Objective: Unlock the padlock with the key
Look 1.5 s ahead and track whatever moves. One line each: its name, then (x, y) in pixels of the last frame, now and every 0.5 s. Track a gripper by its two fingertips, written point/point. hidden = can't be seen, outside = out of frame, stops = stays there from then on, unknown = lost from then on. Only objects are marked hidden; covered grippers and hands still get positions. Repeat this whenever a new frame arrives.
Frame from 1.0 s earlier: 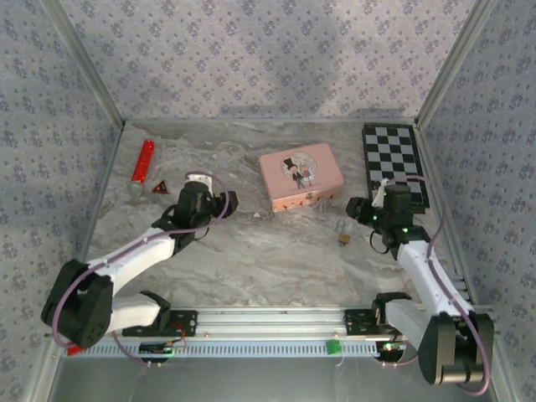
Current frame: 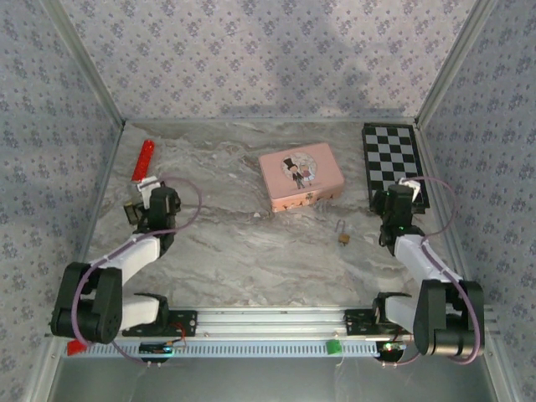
robot's left gripper: (133, 204)/(163, 194) (142, 202)/(171, 196) (146, 194)/(175, 190) (147, 195)/(176, 191)
robot's right gripper: (382, 195)/(402, 204) (367, 189)/(389, 192) (360, 190)/(389, 193) (362, 188)/(391, 191)

